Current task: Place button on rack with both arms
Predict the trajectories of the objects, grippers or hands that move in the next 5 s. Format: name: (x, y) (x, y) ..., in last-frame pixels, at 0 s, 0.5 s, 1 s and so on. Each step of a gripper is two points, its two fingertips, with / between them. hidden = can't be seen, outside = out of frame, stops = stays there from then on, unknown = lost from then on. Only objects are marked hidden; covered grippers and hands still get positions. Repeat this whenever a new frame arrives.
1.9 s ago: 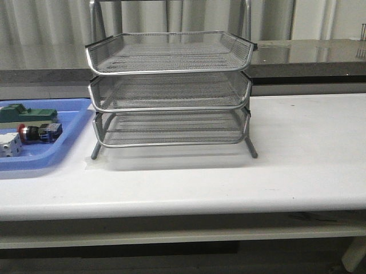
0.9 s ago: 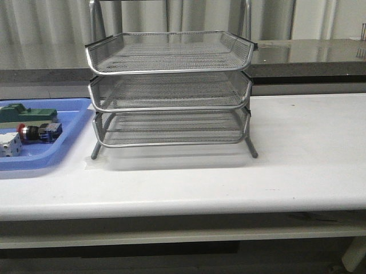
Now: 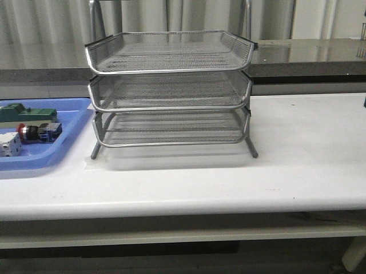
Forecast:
robot's right gripper: outside (311, 91)/(343, 118) (305, 99)/(332, 123) (299, 87)/(323, 112) (265, 108)/(285, 132) (215, 105)/(231, 127) (232, 96)/(246, 119) (225, 93)/(236, 116) (222, 92)/(233, 114) (221, 96)/(228, 112) (224, 103)/(227, 110)

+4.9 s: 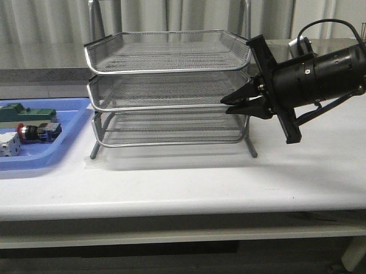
silver mesh tray: (170, 91) (169, 94) (166, 101) (164, 109) (165, 109) stops
robot's right gripper: (224, 102)/(227, 110) (223, 114)/(226, 122) (225, 134)/(228, 142) (227, 156)/(230, 165) (225, 152)/(233, 178) (222, 154)/(234, 184) (250, 142)/(267, 171) (321, 78)/(345, 97) outside outside outside

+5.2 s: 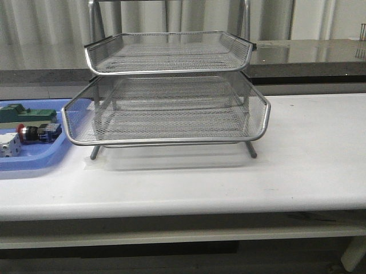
robot's left gripper: outside outside outside outside outside outside outside outside (1, 53)/(17, 72) (27, 89)/(37, 106) (33, 108)/(41, 125)

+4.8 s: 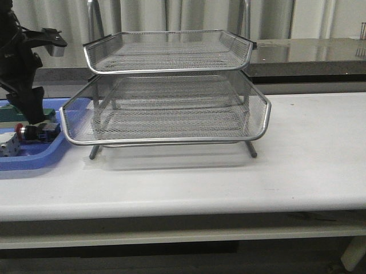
red push button switch: (39, 132) (39, 132) (39, 132) (39, 132) (38, 131) (34, 112) (19, 52) hidden hidden hidden (153, 82)
robot's left gripper: (31, 104)/(39, 121) (37, 119)/(45, 136) (43, 123)/(51, 140) (42, 126)/(51, 142) (41, 131)/(46, 141) (38, 115)/(42, 122) (8, 23)/(18, 30) outside outside (141, 7)/(148, 13) (163, 86)/(169, 94)

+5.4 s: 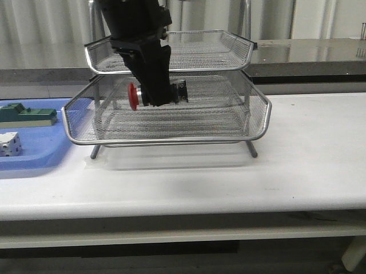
red push button switch: (158, 94) (164, 114) stops
robot's left gripper: (168, 93)/(174, 102) (167, 96)/(177, 110) (157, 58)/(169, 70) outside outside outside outside outside outside stops

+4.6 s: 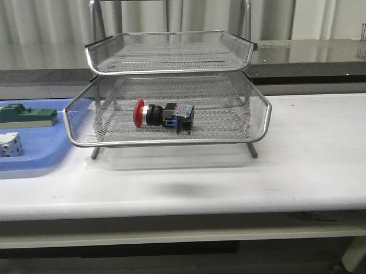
red push button switch: (164, 116) (164, 116) (164, 116) (164, 116) (164, 113) (165, 103) (166, 95) stops
silver mesh tray: (168, 108) (168, 108) (168, 108) (168, 108) (168, 106) (169, 99) (169, 93) stops
robot's right gripper: outside outside (296, 147)/(296, 147) (229, 179)/(229, 179) (204, 176)/(204, 176) (185, 152)/(185, 152) (182, 131)/(182, 131) (171, 137)/(171, 137) (197, 105)/(197, 105) (310, 69)/(310, 69) outside

